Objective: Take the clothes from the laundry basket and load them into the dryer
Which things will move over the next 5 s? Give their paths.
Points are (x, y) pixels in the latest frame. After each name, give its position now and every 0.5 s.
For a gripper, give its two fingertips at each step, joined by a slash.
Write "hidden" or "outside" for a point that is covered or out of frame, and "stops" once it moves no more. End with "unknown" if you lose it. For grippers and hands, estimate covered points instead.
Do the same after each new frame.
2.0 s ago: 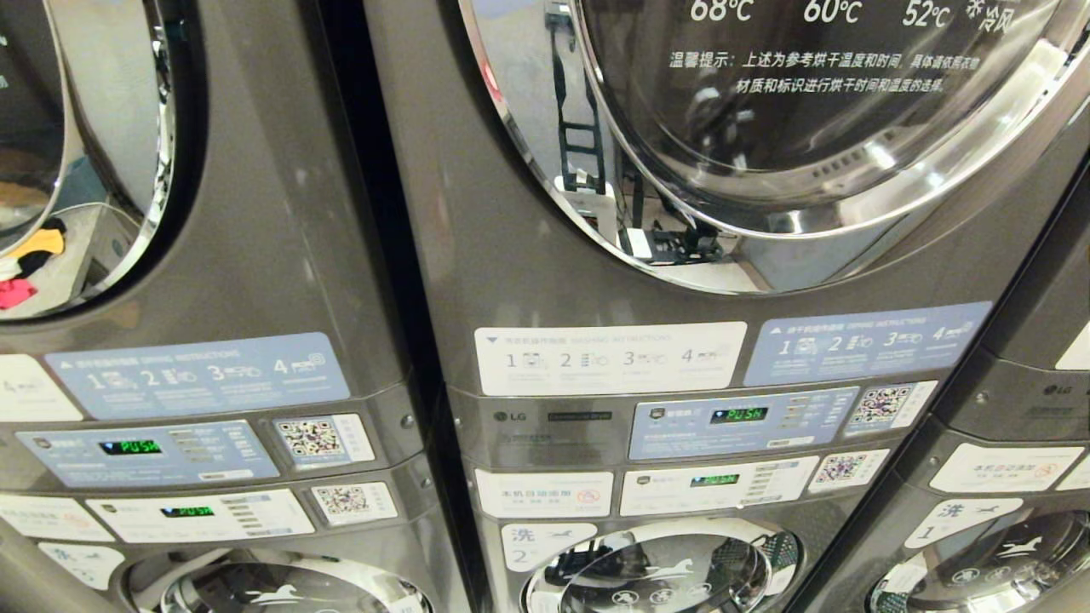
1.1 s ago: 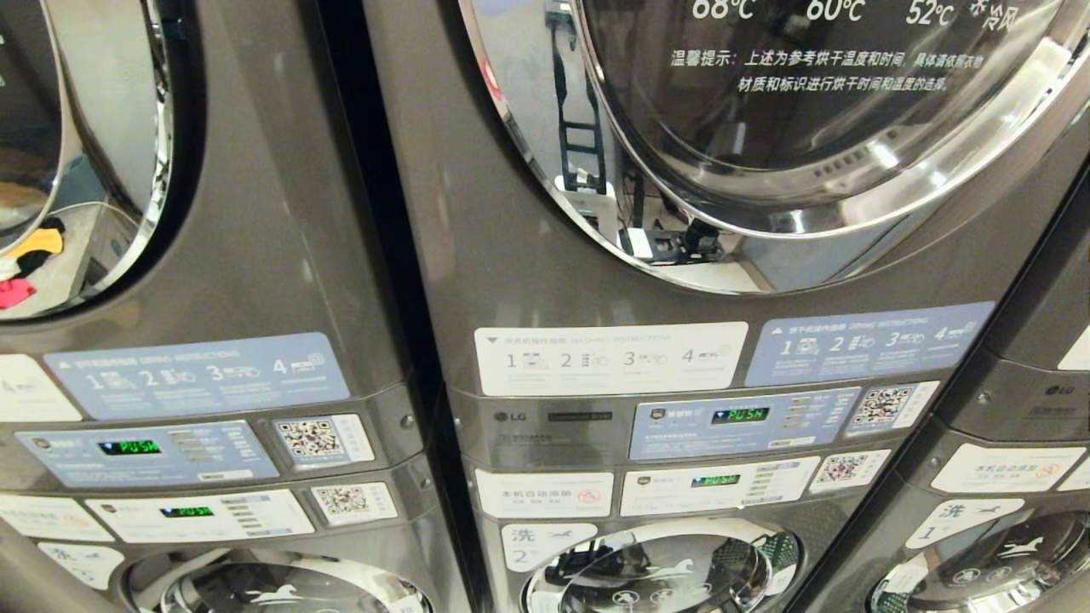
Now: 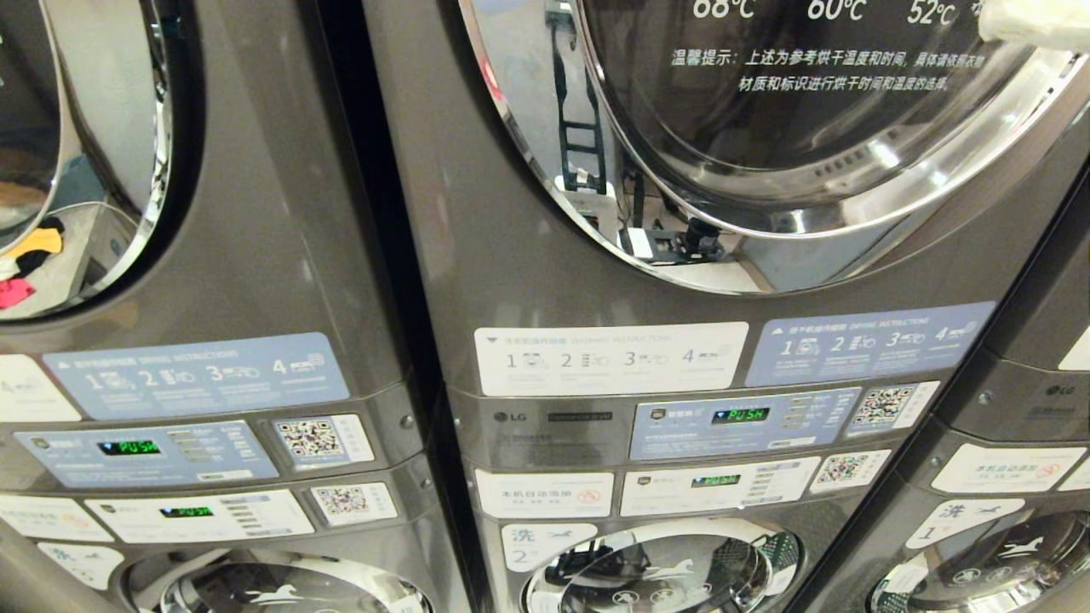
round chrome-rimmed dryer door: (787, 77) (787, 77) (787, 77) (787, 77) (787, 77) (787, 77) (787, 78) (789, 83) (801, 95) (815, 105) (823, 108)
robot's right gripper: outside outside outside outside outside (472, 4)/outside outside (485, 24)/(557, 2) (557, 57)/(597, 31) outside outside

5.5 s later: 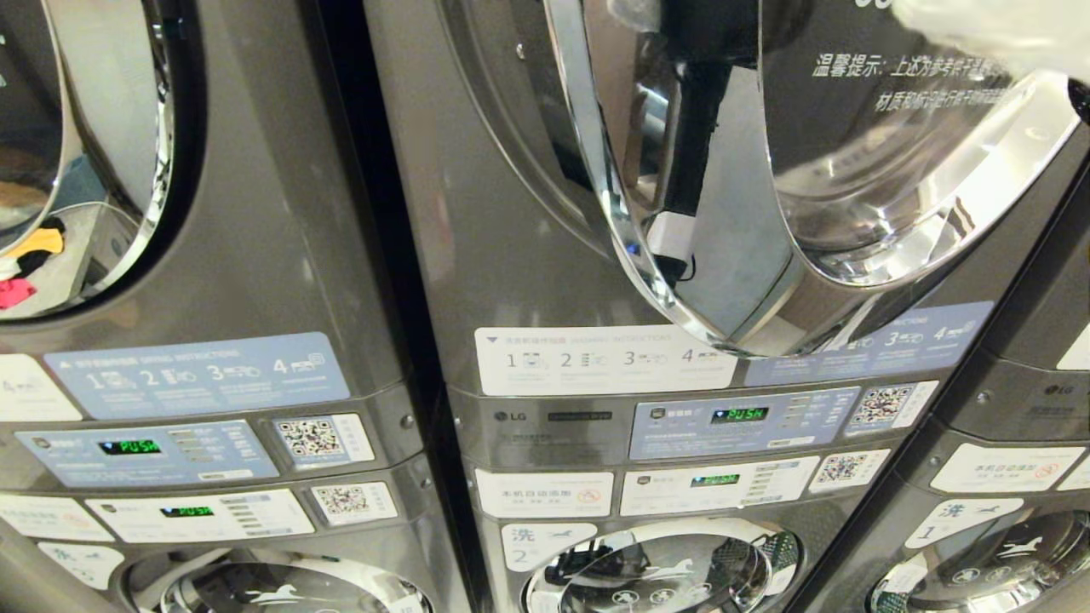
round chrome-rimmed dryer door: (831, 111) (826, 109) (831, 112) (862, 123) (892, 135) (922, 148) (936, 153) (935, 153) (1009, 189) (1041, 216) (1056, 226)
robot's right gripper: outside outside outside outside outside outside outside outside/(940, 25) outside outside outside

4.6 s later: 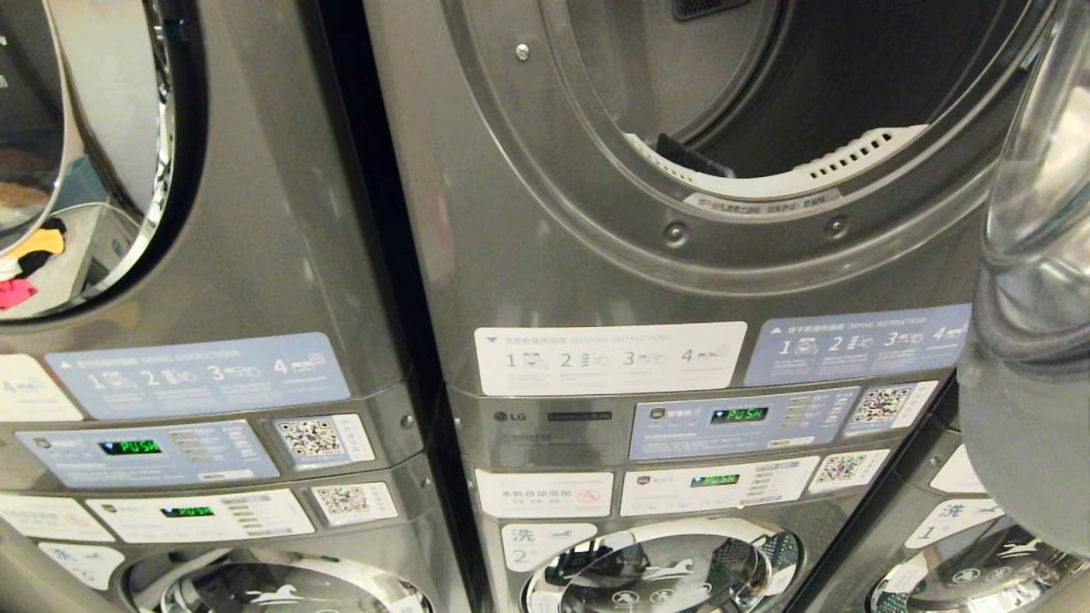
round chrome-rimmed dryer door: (1047, 221) (1057, 227) (1061, 230) (1061, 230) (1061, 230) (1060, 226) (1053, 207) (1003, 141) (931, 96) (886, 82) (891, 82)

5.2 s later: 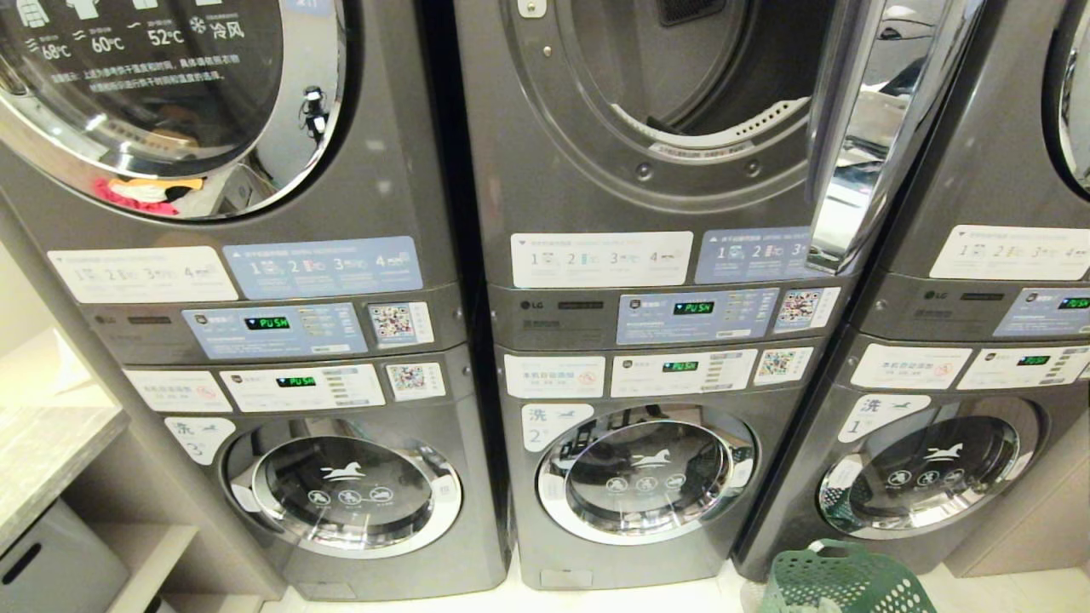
round chrome-rimmed dryer door: (892, 82) (855, 82) (818, 82) (774, 82) (640, 79) (503, 76) (376, 73) (323, 72) (326, 72) (338, 73) (350, 74)
robot's left gripper: outside outside outside outside outside outside outside outside outside (1, 44)/(5, 42) (151, 7)/(154, 6)

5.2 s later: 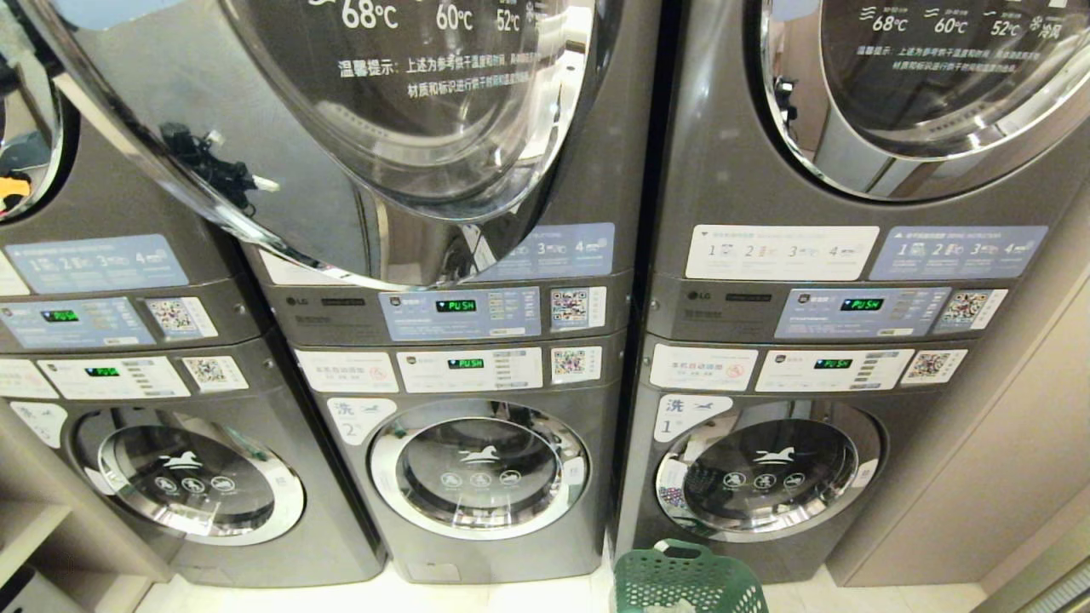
round chrome-rimmed dryer door: (354, 75) (543, 89) (686, 90) (804, 84) (858, 80) (855, 76) (852, 72) (853, 69) (855, 66) (860, 58) (872, 47)
robot's left gripper: outside (346, 29)/(349, 28) (393, 181)/(396, 182) (168, 528)/(171, 530) outside outside outside stops

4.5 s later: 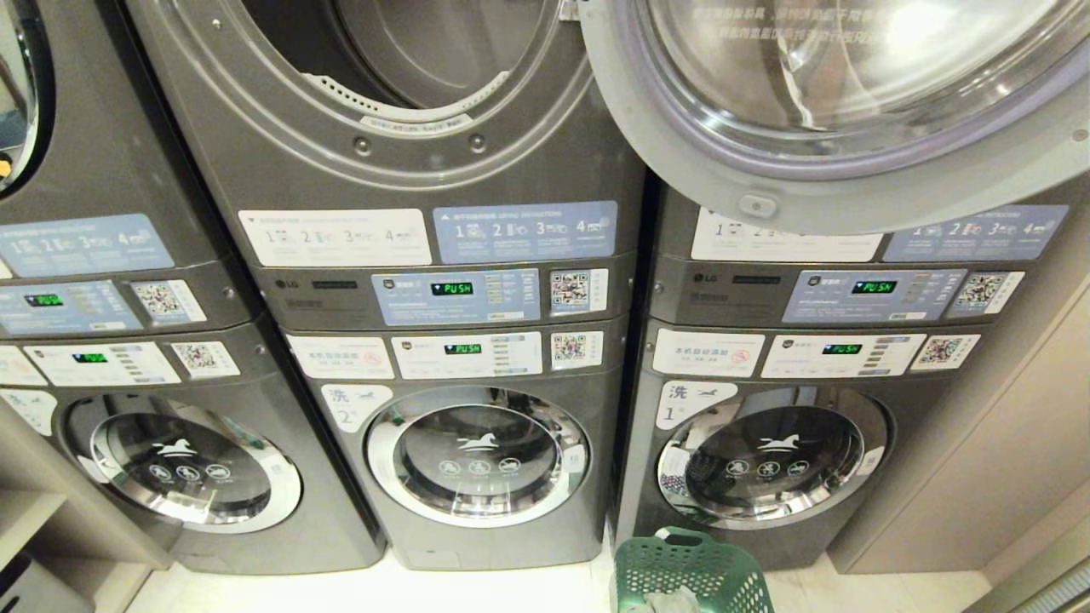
round chrome-rimmed dryer door: (860, 58) (873, 47) (877, 42) (880, 38) (884, 33) (888, 26) (892, 19) (894, 9) hidden hidden hidden

